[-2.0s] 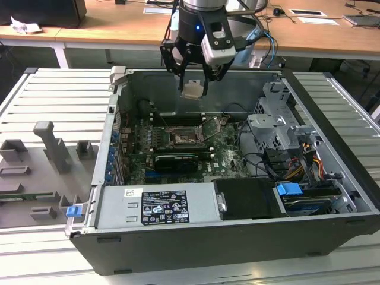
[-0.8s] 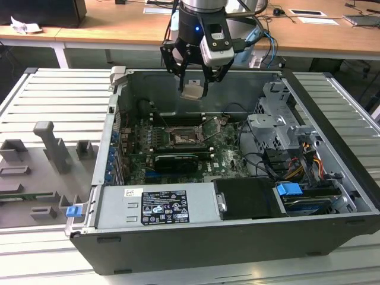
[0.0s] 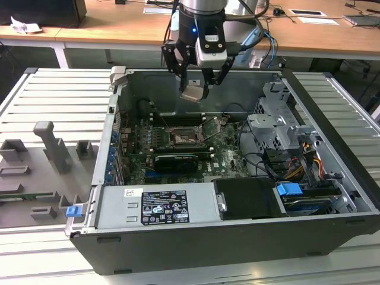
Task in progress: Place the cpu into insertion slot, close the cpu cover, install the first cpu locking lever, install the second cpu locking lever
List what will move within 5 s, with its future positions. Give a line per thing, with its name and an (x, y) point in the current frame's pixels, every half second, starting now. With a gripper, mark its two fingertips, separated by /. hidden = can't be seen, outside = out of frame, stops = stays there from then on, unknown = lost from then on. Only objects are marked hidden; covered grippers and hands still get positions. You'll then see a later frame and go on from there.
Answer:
silver square CPU: (193, 94) (193, 94) (194, 95) (194, 96) (194, 97) (194, 98) (194, 99) (194, 100) (193, 101) stops
gripper: (204, 99)/(185, 93) (204, 100)/(185, 94) (204, 101)/(186, 94) (204, 103)/(187, 95) (204, 104)/(188, 96) (204, 105)/(188, 96) (203, 106)/(189, 97) (202, 107)/(189, 97) (202, 108)/(189, 98) (202, 109)/(189, 99) (201, 112)/(189, 101)

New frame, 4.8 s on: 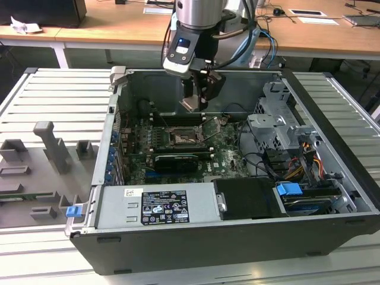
silver square CPU: (193, 103) (193, 105) (193, 108) (193, 110) (194, 113) (192, 116) (190, 119) (188, 123) (187, 126) (186, 128) (185, 129)
gripper: (201, 111)/(189, 100) (200, 115)/(190, 103) (200, 118)/(191, 106) (199, 120)/(193, 108) (198, 123)/(194, 110) (195, 128)/(193, 115) (192, 131)/(189, 118) (189, 134)/(187, 122) (189, 136)/(187, 123) stops

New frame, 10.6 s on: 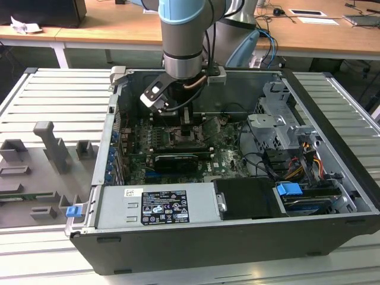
gripper: (186, 139)/(185, 134) (186, 136)/(186, 135) (186, 135)/(186, 135) (186, 134)/(186, 134) (188, 134)/(188, 134) (189, 133)/(189, 133) (190, 132)/(190, 132) (192, 130)/(192, 130) (192, 127)/(192, 126) (194, 125)/(194, 125) (196, 124)/(195, 124)

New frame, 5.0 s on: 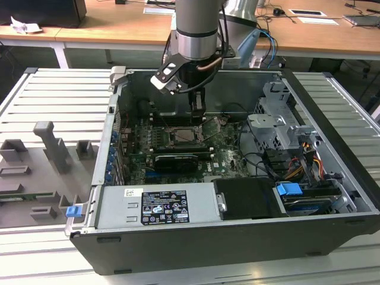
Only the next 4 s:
gripper: (196, 124)/(195, 124) (196, 122)/(196, 122) (197, 122)/(197, 122) (199, 122)/(199, 122) (201, 122)/(201, 122) (202, 122)/(202, 122) (205, 122)/(205, 121) (210, 122)/(210, 121) (213, 123)/(213, 123)

